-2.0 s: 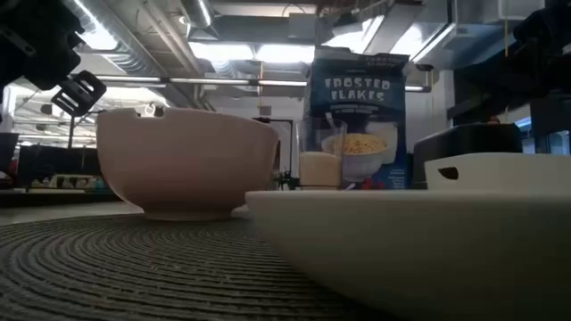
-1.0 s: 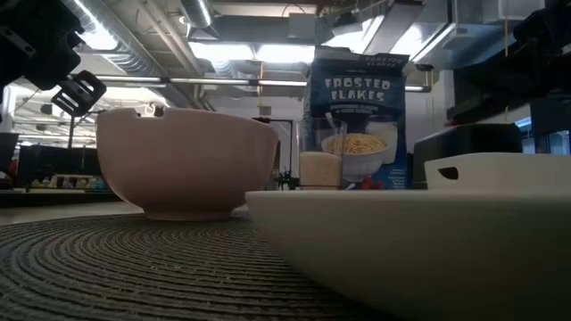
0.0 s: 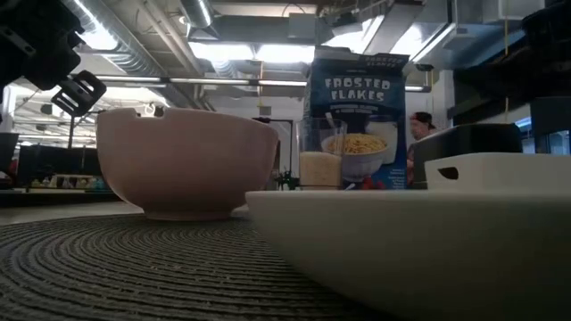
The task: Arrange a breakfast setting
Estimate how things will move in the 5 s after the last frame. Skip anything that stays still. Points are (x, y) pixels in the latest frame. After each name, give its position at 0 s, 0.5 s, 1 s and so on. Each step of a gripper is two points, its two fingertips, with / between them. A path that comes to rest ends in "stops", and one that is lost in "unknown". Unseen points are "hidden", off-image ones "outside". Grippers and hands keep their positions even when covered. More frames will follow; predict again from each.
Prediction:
robot's left gripper: (52, 28)/(21, 1) (51, 25)/(15, 1) (137, 35)/(126, 16) (132, 25)/(128, 10) outside (267, 92)/(268, 85) (274, 133)/(275, 127) (273, 143)/(277, 136) (287, 155)/(292, 151) (292, 179)/(291, 174) (306, 177)/(306, 172)
robot's right gripper: (452, 64)/(451, 65) (446, 53)/(445, 53) (457, 31)/(457, 32) (477, 5)/(476, 6) outside outside outside outside outside outside outside

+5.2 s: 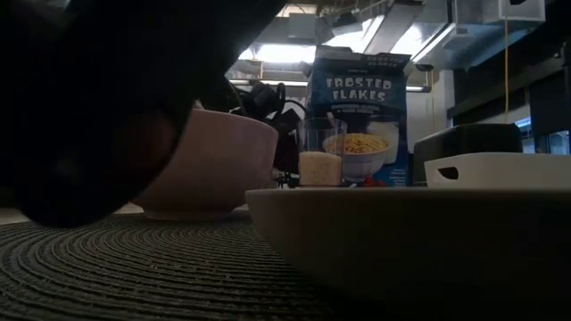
blue Frosted Flakes cereal bag: (358, 125) (362, 124) (356, 125) (342, 128) (326, 126) (319, 125) (315, 125) (317, 124) (328, 122) (332, 122) (336, 123)
robot's left gripper: (313, 171)/(314, 164) (320, 171)/(325, 166) (321, 169)/(323, 167) (295, 183)/(297, 180) (272, 174)/(273, 172) (258, 186)/(259, 185) (256, 187)/(255, 185) (260, 186)/(258, 183) (269, 184)/(268, 174) (275, 186)/(277, 176) (278, 184)/(283, 179)

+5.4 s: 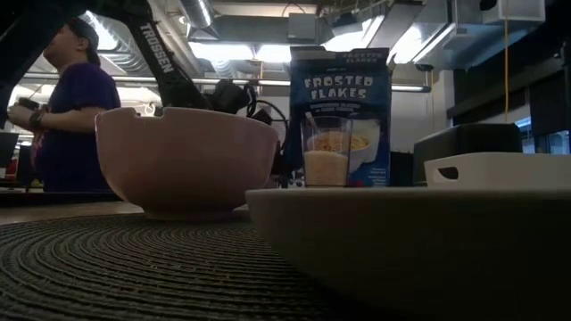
blue Frosted Flakes cereal bag: (339, 123) (342, 123) (343, 122) (342, 123) (333, 114) (301, 66) (268, 25) (231, 17) (195, 9) (184, 23) (176, 31)
robot's left gripper: (288, 171)/(292, 166) (303, 169)/(307, 163) (307, 168)/(312, 165) (307, 168)/(310, 166) (302, 148)/(306, 147) (268, 84)/(271, 81) (203, 27)/(200, 22) outside outside (140, 3)/(128, 2) (120, 23)/(107, 23)
robot's right gripper: outside outside outside outside outside outside outside outside (390, 13)/(391, 13) (385, 12)/(385, 13) (384, 12)/(385, 13)

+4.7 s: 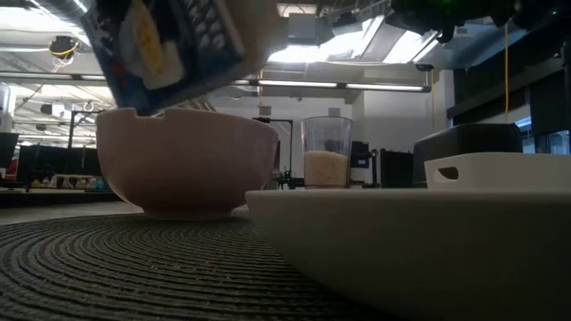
blue Frosted Flakes cereal bag: (183, 31) (172, 31) (161, 31) (151, 29) (148, 27) (141, 23) (134, 18) (139, 16) stops
robot's left gripper: (134, 18)/(122, 18) (114, 14)/(100, 15) (113, 13)/(99, 16) (121, 13)/(107, 17) (137, 13)/(123, 18) (137, 10)/(124, 16) (140, 5)/(127, 12) outside/(137, 2) outside outside outside
robot's right gripper: (385, 12)/(385, 13) (384, 13)/(385, 14) (382, 23)/(383, 23) (382, 27)/(382, 27) (381, 30)/(382, 30) (381, 30)/(382, 30) (381, 33)/(381, 33) stops

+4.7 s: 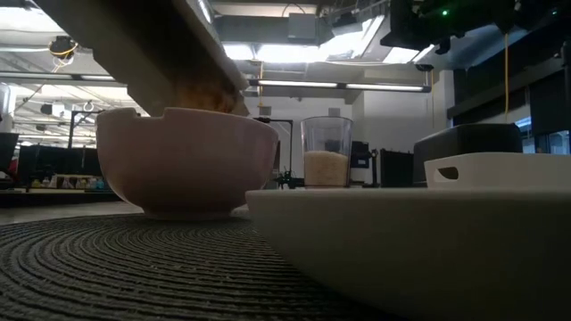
blue Frosted Flakes cereal bag: (141, 12) (140, 12) (138, 9) (129, 9) (123, 9) (124, 12) (161, 20) (175, 8) (159, 0) (134, 0) (203, 0)
robot's right gripper: (379, 34)/(379, 35) (377, 34)/(378, 34) (376, 44)/(376, 44) stops

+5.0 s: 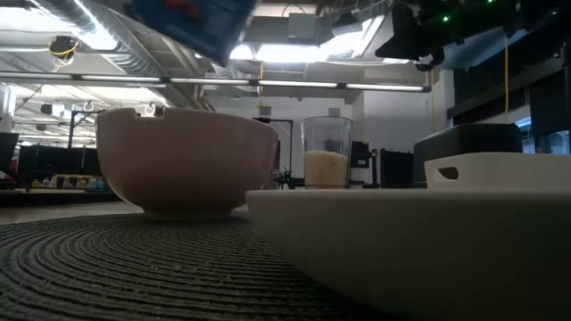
blue Frosted Flakes cereal bag: (203, 0) (250, 4) (277, 51) (298, 84) (320, 112) (320, 122) (313, 127) (310, 128) stops
robot's left gripper: outside (201, 10)/(204, 3) (242, 83)/(243, 79) (275, 117)/(275, 115) (282, 147)/(283, 146) (281, 149)/(283, 149) (282, 153)/(283, 156) (274, 157)/(275, 161) (261, 156)/(263, 159) (255, 157)/(260, 163) (231, 145)/(235, 150)
robot's right gripper: (374, 46)/(374, 46) (378, 17)/(379, 17) (402, 4)/(402, 5) (414, 3)/(414, 3) (417, 3)/(418, 3) (417, 2)/(417, 3) (417, 2)/(417, 2) outside outside (413, 4)/(413, 5) (423, 22)/(424, 22)

